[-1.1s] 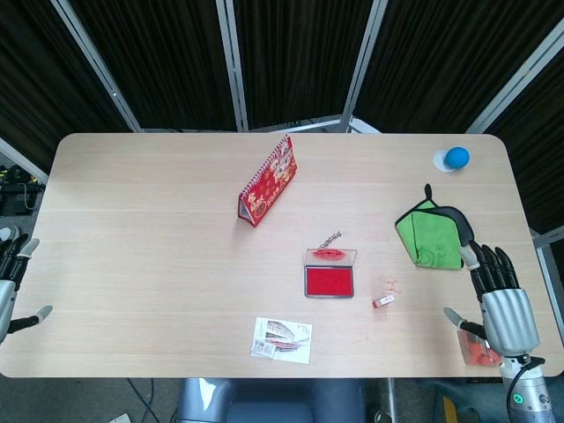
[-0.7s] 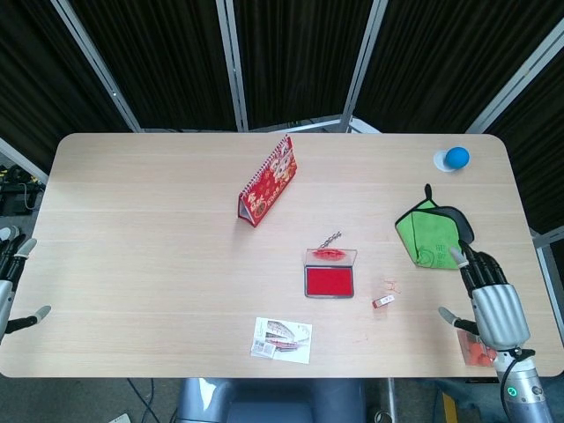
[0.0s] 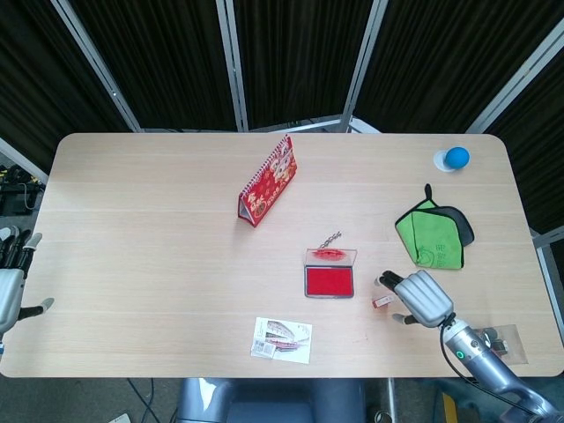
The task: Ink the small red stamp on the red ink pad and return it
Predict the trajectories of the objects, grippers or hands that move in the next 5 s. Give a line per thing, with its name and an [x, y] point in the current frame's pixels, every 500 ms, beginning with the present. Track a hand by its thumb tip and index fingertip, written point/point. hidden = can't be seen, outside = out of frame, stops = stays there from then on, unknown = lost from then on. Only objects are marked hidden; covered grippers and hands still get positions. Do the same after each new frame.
small red and white stamp: [383, 301] [383, 301] [383, 301] [379, 299] [369, 294] [354, 280] [342, 275] [334, 276] [334, 280] [335, 281] [340, 276]
right robot hand: [394, 315]/[376, 281] [391, 312]/[374, 288] [390, 308]/[376, 291] [384, 304]/[374, 292] [372, 300]/[365, 287] [354, 285]/[350, 272] [341, 280]/[338, 267] [332, 281]/[330, 268] [332, 284]/[329, 271] [333, 285]/[330, 273] [339, 281]/[337, 268]

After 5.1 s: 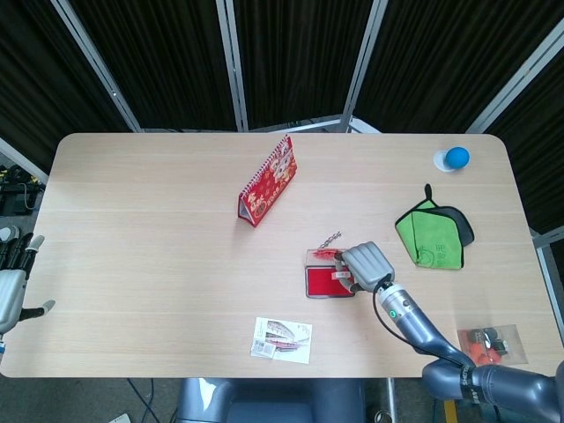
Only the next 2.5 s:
small red and white stamp: [342, 275] [374, 278] [382, 283] stops
right robot hand: [341, 279]/[338, 267] [375, 283]/[372, 271] [383, 287]/[381, 275] [385, 288]/[383, 276] [389, 291]/[388, 277] [390, 292]/[384, 274]

